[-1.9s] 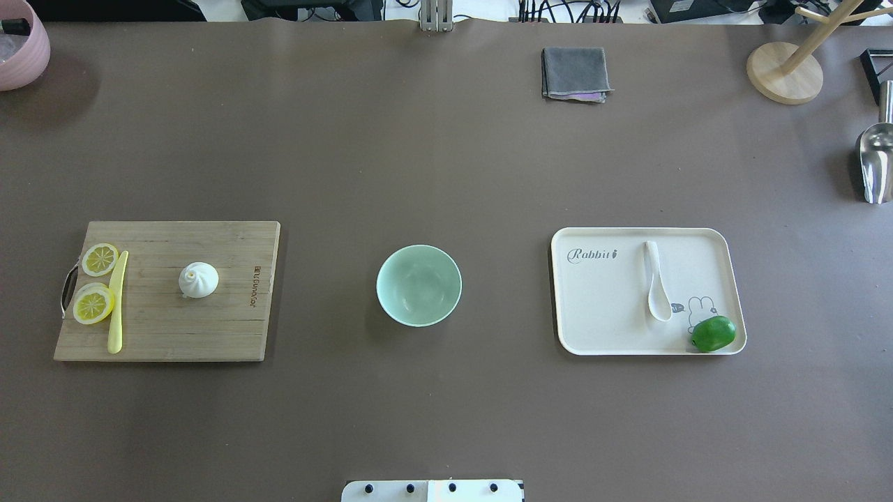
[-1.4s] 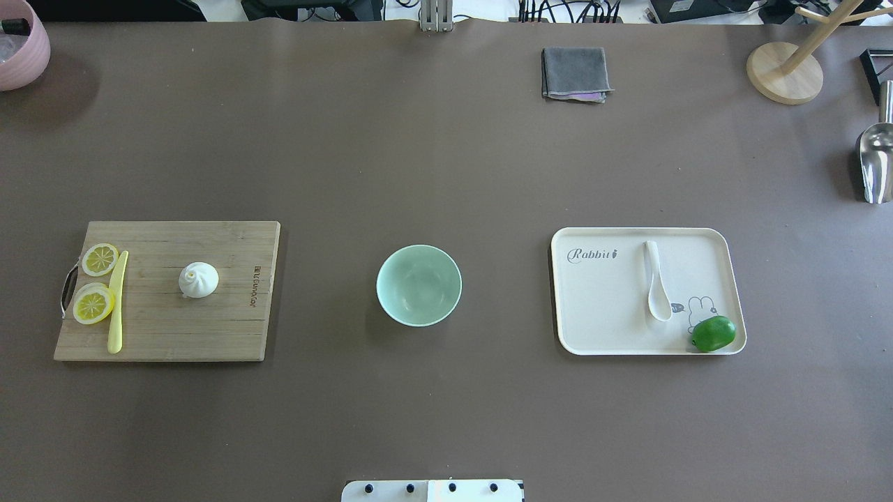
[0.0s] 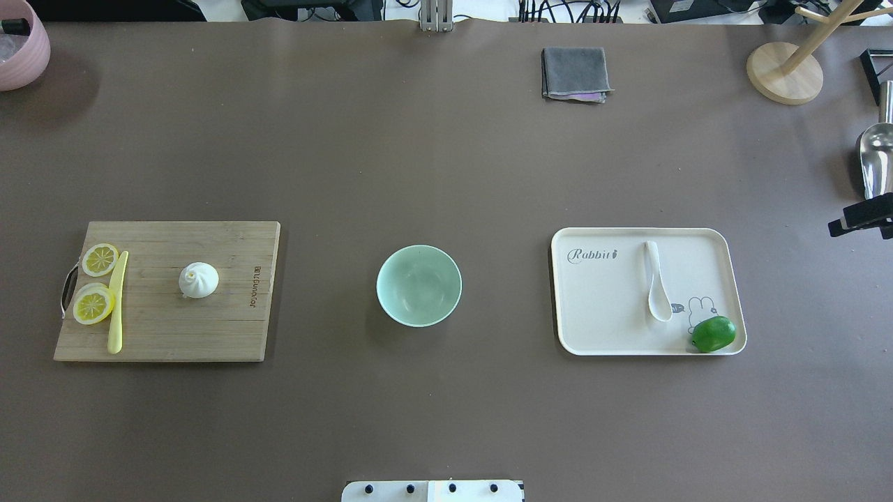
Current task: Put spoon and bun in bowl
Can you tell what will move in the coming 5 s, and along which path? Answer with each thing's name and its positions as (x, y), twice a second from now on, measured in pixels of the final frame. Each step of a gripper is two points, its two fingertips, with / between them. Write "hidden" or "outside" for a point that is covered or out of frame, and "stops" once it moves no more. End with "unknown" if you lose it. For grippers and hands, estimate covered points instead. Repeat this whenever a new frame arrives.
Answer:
white ceramic spoon: (657, 283) (657, 283) (657, 283) (657, 283) (656, 280) (649, 276) (568, 257) (495, 266) (426, 275) stops
robot's left gripper: outside (39, 212)/(81, 212) (107, 229)/(149, 230) (115, 230)/(157, 231) (115, 230)/(157, 232) (113, 232)/(156, 233) (117, 232)/(160, 232) (120, 234)/(162, 234) (131, 246)/(177, 246) (158, 271)/(203, 274) (176, 283)/(207, 286)
robot's right gripper: (832, 231)/(880, 233) (730, 260)/(776, 263) (664, 281)/(704, 282) (645, 278)/(682, 279) (648, 278)/(669, 279) (642, 270)/(646, 270) (563, 248)/(567, 249) (459, 266)/(462, 269) (427, 262)/(439, 274) (441, 218)/(478, 257) (470, 203)/(509, 240)

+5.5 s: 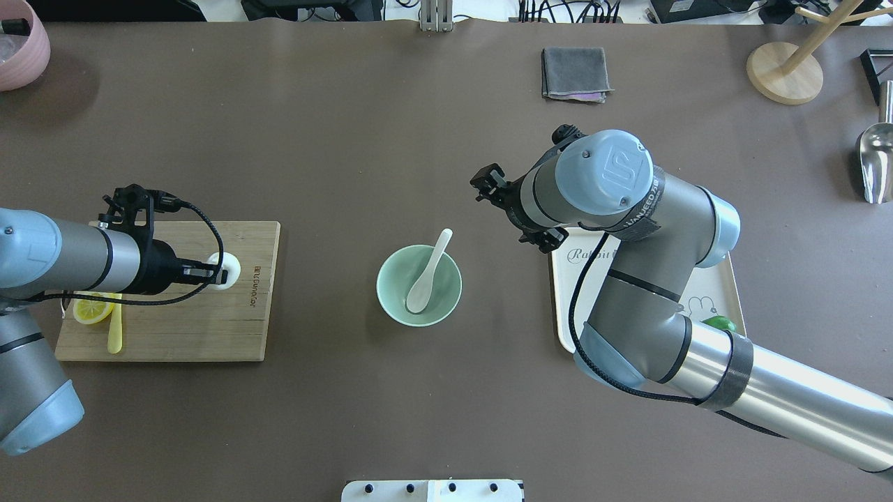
white steamed bun: (222, 271) (357, 279) (422, 297) (423, 305) stops
robot's left gripper: (218, 274)/(230, 275) (355, 284)/(365, 284) (410, 299)/(430, 299) (355, 269)/(405, 271) (218, 218)/(266, 227) (9, 185)/(55, 204) outside outside outside outside outside
robot's right gripper: (486, 198)/(525, 235) (566, 206)/(609, 239) (600, 204)/(645, 236) (613, 209)/(661, 238) (680, 220)/(733, 240) (815, 218)/(874, 228) outside outside outside outside outside

